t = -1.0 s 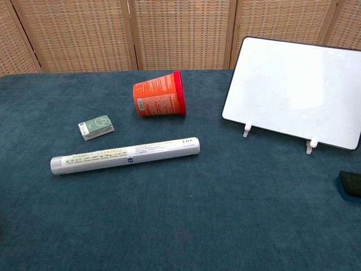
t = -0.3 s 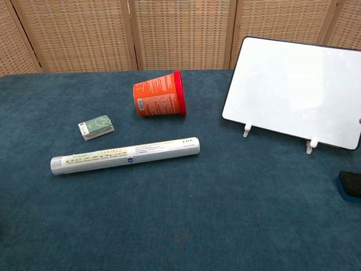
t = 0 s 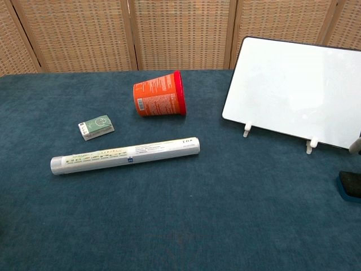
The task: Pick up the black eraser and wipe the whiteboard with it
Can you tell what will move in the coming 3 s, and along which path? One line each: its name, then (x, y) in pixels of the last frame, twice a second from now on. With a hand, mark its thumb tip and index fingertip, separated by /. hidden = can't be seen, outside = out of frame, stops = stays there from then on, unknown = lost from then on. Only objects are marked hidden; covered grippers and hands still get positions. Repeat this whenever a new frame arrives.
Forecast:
black eraser with blue base: (356, 187) (356, 187) (356, 183) (347, 140) (324, 92) (304, 78) (297, 84)
five-fingered robot hand: (360, 182)/(351, 150) (360, 200)/(353, 166) (360, 200)/(358, 169) (352, 155)/(344, 125) (324, 106)/(315, 78) (308, 91)/(292, 60) (310, 96)/(283, 59)

